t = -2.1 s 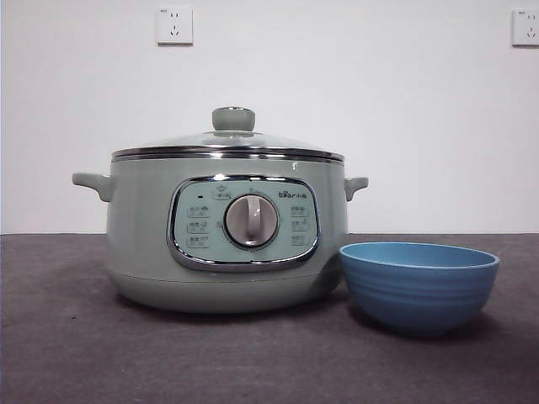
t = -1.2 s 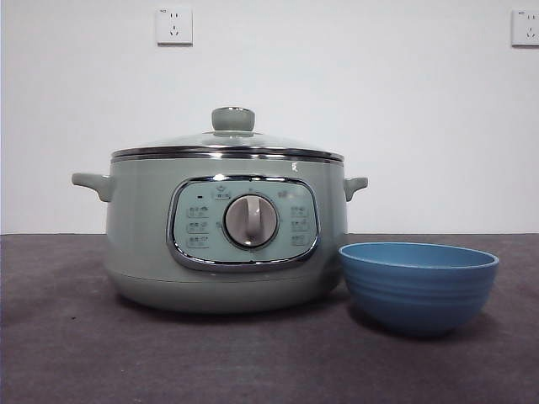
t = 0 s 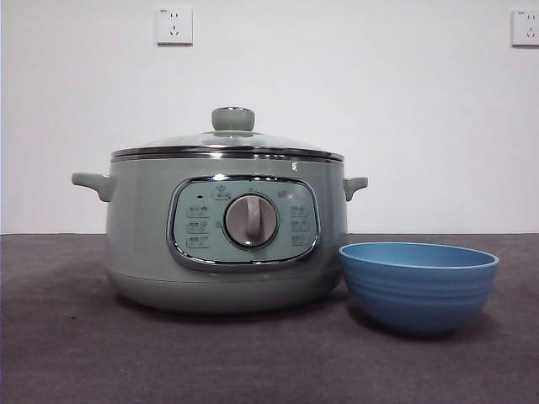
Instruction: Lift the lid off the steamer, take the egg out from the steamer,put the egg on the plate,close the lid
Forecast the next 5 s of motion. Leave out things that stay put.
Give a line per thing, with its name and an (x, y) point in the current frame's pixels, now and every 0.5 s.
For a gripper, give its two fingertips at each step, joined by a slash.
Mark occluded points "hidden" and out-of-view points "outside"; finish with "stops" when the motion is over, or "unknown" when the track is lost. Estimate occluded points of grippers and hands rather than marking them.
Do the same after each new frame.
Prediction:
glass lid with green knob: (228, 141) (228, 141) (228, 141) (228, 141) (228, 141) (227, 139) (199, 94) (135, 0) hidden hidden hidden
left gripper: outside outside outside (197, 82)/(252, 54) (209, 115)/(258, 101) (213, 128)/(257, 124) (211, 124)/(255, 120) outside outside outside outside
right gripper: outside outside outside outside outside outside outside (393, 7)/(448, 27) (242, 73)/(308, 114) (202, 180)/(267, 189) (208, 218)/(260, 223)

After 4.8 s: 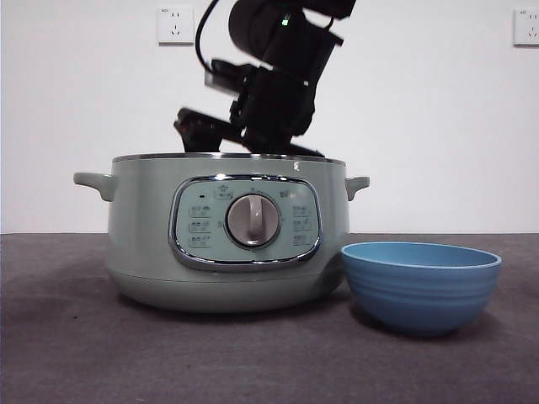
glass lid with green knob: hidden hidden hidden hidden hidden hidden hidden (106, 4) (154, 33) (190, 93) (217, 129)
brown egg: hidden hidden (242, 120) hidden (435, 173) (420, 253) hidden hidden hidden hidden hidden
left gripper: outside outside outside outside outside outside outside outside outside (195, 92)/(240, 93) (206, 113)/(250, 113)
right gripper: (205, 213)/(265, 219) (213, 223)/(251, 228) (215, 120)/(260, 130) outside (399, 176)/(454, 184) (384, 266)/(430, 269) (382, 292)/(426, 294) (380, 240)/(428, 247) (386, 30)/(443, 60) outside outside

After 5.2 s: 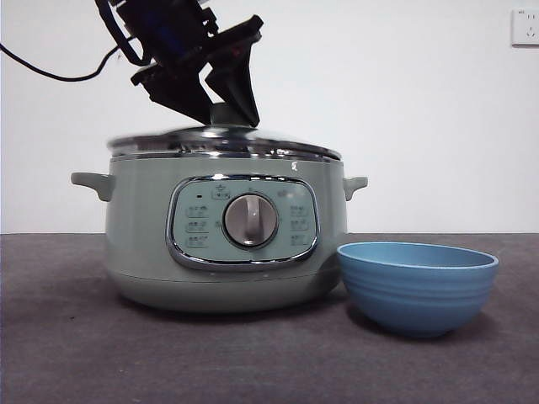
left gripper: (212, 125)/(256, 125) (213, 125)/(257, 125) (215, 127)/(259, 127) (211, 127)/(261, 125) (210, 126)/(264, 117) (173, 34)/(231, 22) outside outside outside outside outside

